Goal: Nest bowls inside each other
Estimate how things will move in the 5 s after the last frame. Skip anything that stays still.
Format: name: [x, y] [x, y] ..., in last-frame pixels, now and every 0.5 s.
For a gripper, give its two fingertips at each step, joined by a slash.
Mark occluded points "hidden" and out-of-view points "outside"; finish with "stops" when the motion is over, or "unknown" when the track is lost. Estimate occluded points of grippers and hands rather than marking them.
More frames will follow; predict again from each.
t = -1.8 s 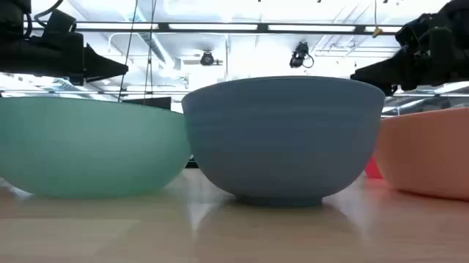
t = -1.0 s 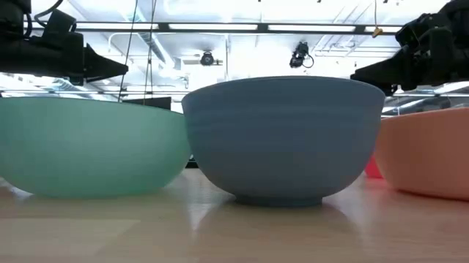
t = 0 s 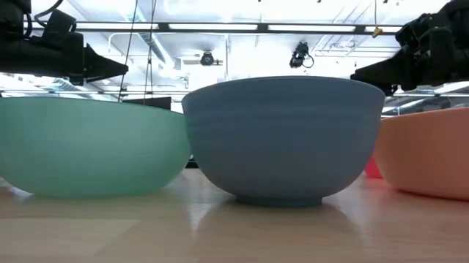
robot's left gripper: [126, 71]/[128, 69] [126, 71]/[128, 69] [125, 66]/[127, 56] [120, 42]/[120, 30] [129, 40]/[131, 33] [143, 46]/[150, 45] [147, 43]/[154, 36] [146, 54]/[153, 48] [136, 87]/[138, 86] [106, 118]/[113, 121] [117, 133]/[127, 135]
robot's right gripper: [355, 74]/[351, 78] [355, 74]/[351, 78] [357, 31]/[353, 39] [357, 27]/[357, 33] [336, 53]/[339, 56] [311, 50]/[315, 52] [306, 55]/[310, 57] [306, 55]/[310, 57] [309, 57]/[312, 58] stops

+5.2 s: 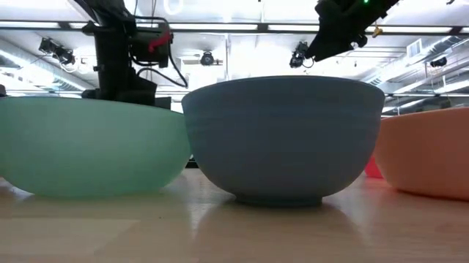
large green bowl: [88, 146] [88, 146] [88, 146] [88, 146] [88, 146] [88, 146] [90, 146] [93, 147] [97, 148] stops
light blue bowl: hidden hidden hidden [175, 120] [158, 60] [113, 56] [102, 91] [101, 108] [100, 125] [99, 137] [98, 139]
robot's left gripper: [116, 137]/[125, 140] [125, 142]/[133, 145] [133, 142]/[133, 142] [155, 106]/[155, 106] [150, 55]/[150, 55] [116, 67]/[116, 67] [120, 85]/[121, 83] [117, 83]/[118, 80] [114, 75]/[115, 70] [96, 100]/[96, 95] [132, 80]/[132, 76]

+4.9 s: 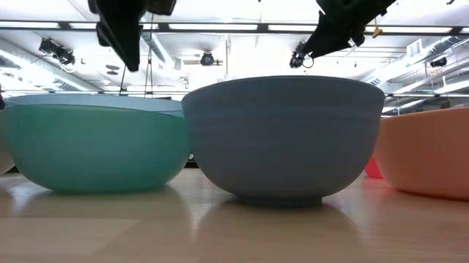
large green bowl: [98, 148] [96, 148] [89, 146] [92, 146] [92, 146] [92, 146] [92, 146] [87, 146] [79, 145] stops
light blue bowl: [99, 139] [97, 141] [91, 129] [92, 132] [92, 132] [92, 132] [92, 132] [88, 132] [80, 132] stops
orange bowl: [453, 153] [453, 153] [453, 153] [453, 153] [453, 153] [453, 153] [459, 152] [436, 107] [341, 20] [182, 19] [114, 57]
gray-blue ribbed bowl: [283, 139] [283, 139] [290, 138] [297, 138] [297, 138] [297, 138] [297, 138] [293, 137] [286, 134] stops
robot's left gripper: [134, 71]/[135, 65] [120, 108]/[121, 105] [103, 118]/[104, 112] [143, 62]/[145, 54] [133, 36]/[134, 34] [112, 15]/[114, 12] [109, 12]/[110, 8] [109, 12]/[110, 9] [109, 12]/[111, 9] [112, 22]/[114, 19] [113, 18]/[115, 15]
robot's right gripper: [303, 52]/[311, 56] [303, 52]/[311, 56] [303, 52]/[310, 56] [312, 63]/[317, 67] [395, 78]/[396, 92] outside outside [463, 122]/[463, 122] [326, 34]/[326, 34] [204, 42]/[204, 42] [172, 64]/[173, 66]

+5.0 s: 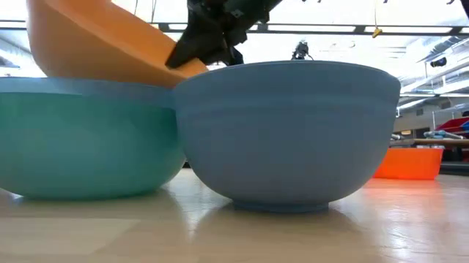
large green bowl: [79, 145] [89, 146] stops
light blue bowl: [80, 132] [89, 129] stops
orange bowl: [114, 57] [89, 116] [89, 116] [89, 116] [89, 116] [89, 116] [89, 116] [89, 116] [89, 113] stops
dusty pink bowl: hidden hidden hidden hidden hidden hidden hidden [209, 28] [187, 39] [159, 58] [122, 88]
robot's right gripper: [172, 64]/[173, 66] [187, 65]/[194, 75] [263, 86]/[266, 88] [270, 108]/[274, 114] [265, 121]/[271, 127] [273, 150]/[277, 152] [264, 132]/[264, 132] outside outside outside [250, 40]/[249, 56]

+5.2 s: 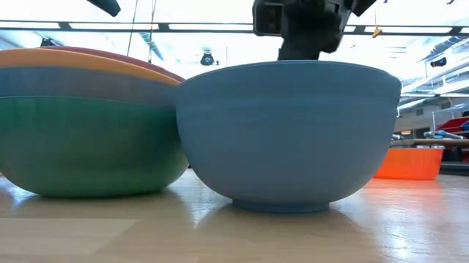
gray-blue ribbed bowl: [287, 134] [287, 134] [287, 134] [301, 120] [323, 96] [221, 1] [160, 23] [134, 45] [119, 59] [120, 76] [115, 83]
robot's right gripper: [278, 75]/[277, 88] [296, 101]/[295, 110] [296, 100]/[295, 110] [303, 151]/[302, 158] [287, 131]/[287, 131] [204, 29]/[204, 29] [168, 54]/[168, 54] [157, 56]/[160, 66] [154, 48]/[157, 62] [163, 55]/[168, 66] [172, 62]/[178, 71]

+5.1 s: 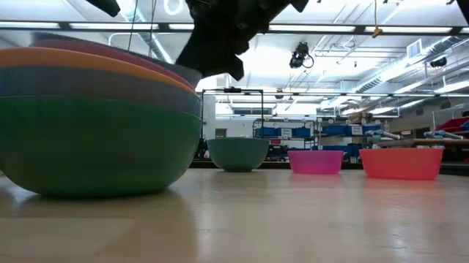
beige bowl: hidden hidden hidden hidden hidden hidden hidden hidden [42, 51] [95, 15] [106, 19]
robot's left gripper: [116, 16]/[119, 13] [112, 19]/[114, 16] [59, 53]/[57, 50] outside outside outside outside outside [13, 49]/[12, 49] outside outside
robot's right gripper: [179, 69]/[184, 78] [198, 53]/[202, 60] [315, 28]/[317, 28] outside/[339, 4] outside/[361, 8] outside/[362, 8] outside/[361, 7] outside/[359, 7] [345, 6]/[350, 13] [331, 39]/[337, 44] [331, 42]/[337, 46]

